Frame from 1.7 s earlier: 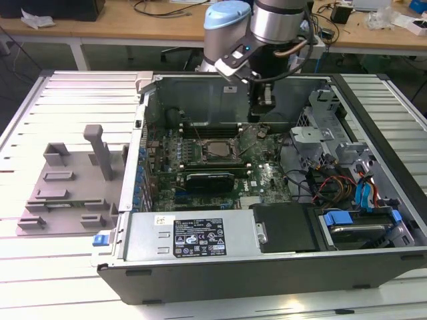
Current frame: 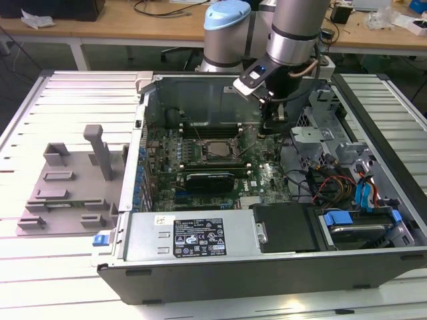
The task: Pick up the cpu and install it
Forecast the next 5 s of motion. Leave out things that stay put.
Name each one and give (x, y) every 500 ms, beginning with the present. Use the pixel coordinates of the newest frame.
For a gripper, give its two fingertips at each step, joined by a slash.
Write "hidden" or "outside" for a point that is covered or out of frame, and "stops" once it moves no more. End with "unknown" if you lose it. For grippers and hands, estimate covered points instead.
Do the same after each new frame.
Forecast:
metal CPU socket load plate: (246, 139) (246, 139) (244, 139) (241, 137) (236, 140) (231, 142) (226, 145) (221, 147) stops
gripper: (263, 135)/(263, 134) (261, 137)/(261, 137) (258, 137)/(258, 137) (253, 137)/(253, 137) (246, 137)/(245, 137) (241, 137)/(241, 137) (237, 139)/(237, 139) (230, 143)/(230, 143) (217, 147)/(217, 147) (213, 149)/(213, 149) (209, 150)/(209, 150)

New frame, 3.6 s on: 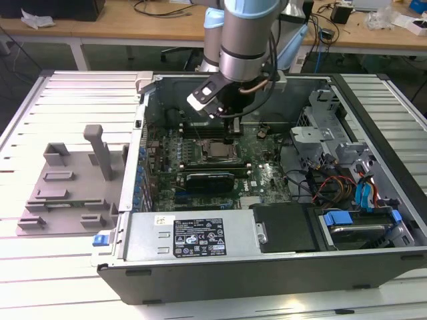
gripper: (228, 144)/(228, 143) (216, 148)/(216, 147) (213, 149)/(213, 149) (208, 150)/(208, 150) (207, 151)/(207, 151) (212, 151)/(212, 151) (221, 149)/(221, 149) (222, 139)/(222, 139) (223, 131)/(223, 131) (224, 126)/(224, 126) (224, 126)/(224, 126)

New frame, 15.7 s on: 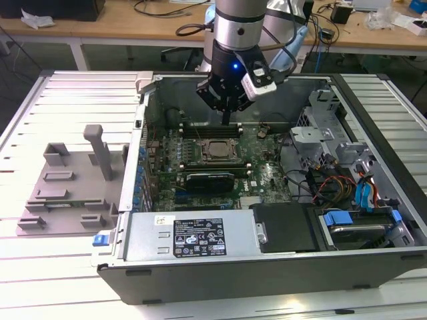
gripper: (225, 124)/(225, 124) (225, 124)/(224, 124) (224, 125)/(224, 125) (224, 125)/(224, 125) (219, 125)/(218, 125) (213, 125)/(213, 125) (208, 125)/(207, 125) (202, 125)/(202, 125) (195, 125)/(195, 125) (189, 122)/(189, 122) (186, 122)/(186, 122)

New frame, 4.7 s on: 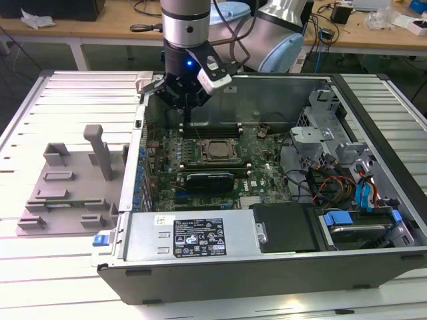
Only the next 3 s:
gripper: (187, 121)/(187, 121) (186, 123)/(186, 123) (189, 123)/(188, 123) (191, 124)/(190, 124) (194, 124)/(194, 124) (198, 124)/(198, 124) (200, 124)/(200, 124)

